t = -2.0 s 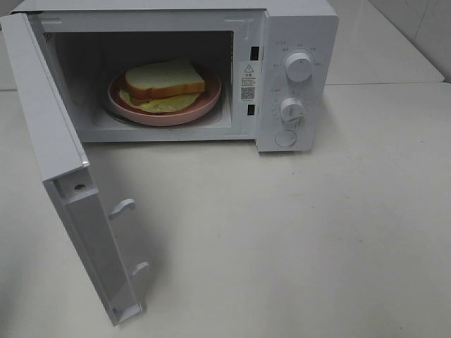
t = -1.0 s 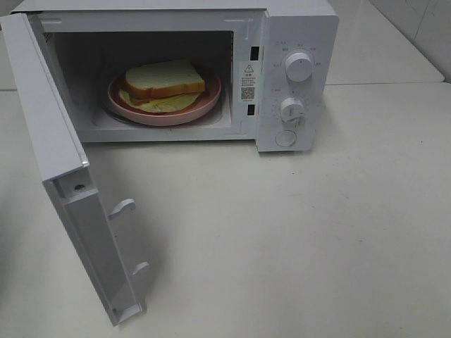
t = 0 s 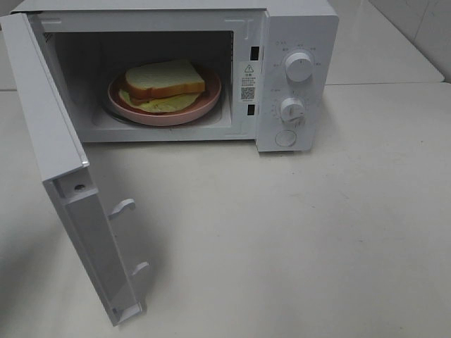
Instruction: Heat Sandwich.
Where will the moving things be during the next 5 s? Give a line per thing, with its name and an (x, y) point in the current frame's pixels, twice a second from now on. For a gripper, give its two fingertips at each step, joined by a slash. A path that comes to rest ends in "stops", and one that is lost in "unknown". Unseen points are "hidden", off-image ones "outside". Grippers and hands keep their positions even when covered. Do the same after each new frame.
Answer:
white microwave door: (69, 163) (72, 163) (117, 134) (141, 109) (146, 94) (146, 87) (145, 82) stops
left gripper: outside (34, 131)/(38, 137) (75, 110)/(80, 115) (127, 90)/(132, 94) (164, 68)/(171, 71) (199, 66)/(206, 69) (217, 68)/(224, 70) (217, 81)/(227, 84) (217, 94)/(230, 98) (215, 114)/(229, 119) (207, 162)/(214, 170)

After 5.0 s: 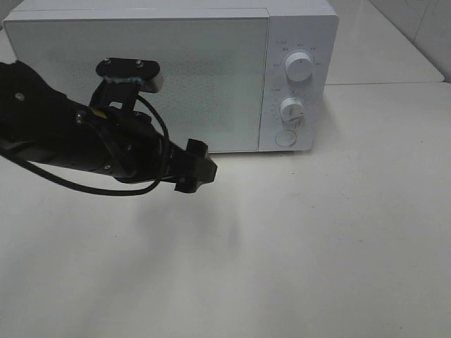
left gripper: (207, 162)/(214, 170) (164, 191)/(166, 198) (110, 206)/(109, 215) outside outside outside outside outside outside outside outside

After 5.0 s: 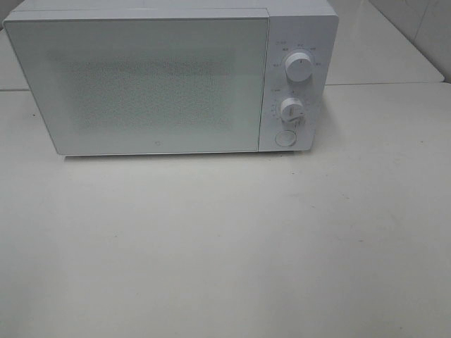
right gripper: outside outside outside outside outside (415, 59)/(438, 51) (368, 84)/(393, 79) (329, 96)/(354, 95) (303, 105)/(334, 105) (277, 114)/(314, 114) (274, 114)/(308, 114)

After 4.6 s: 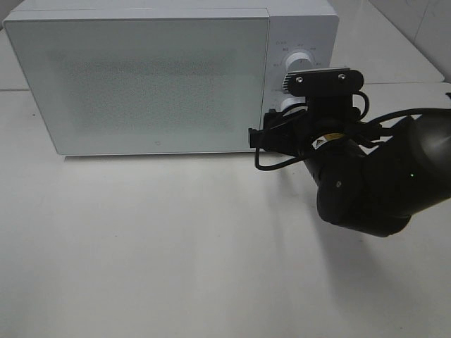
right gripper: (271, 116)/(310, 115) (275, 113)/(308, 113) (279, 111)/(306, 111) (281, 110)/(304, 111) (282, 109)/(302, 112) (284, 104)/(300, 116) (289, 100)/(295, 119) (292, 99)/(291, 120) (293, 99)/(290, 120) (293, 99)/(290, 120) (292, 100)/(292, 128)

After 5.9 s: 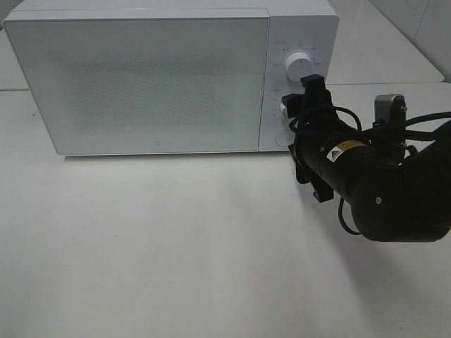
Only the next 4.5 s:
right gripper: (290, 101)/(295, 144) (276, 164)/(280, 180) (263, 227)/(265, 217) (321, 288)/(314, 274) (412, 324)/(404, 307) outside outside outside outside outside

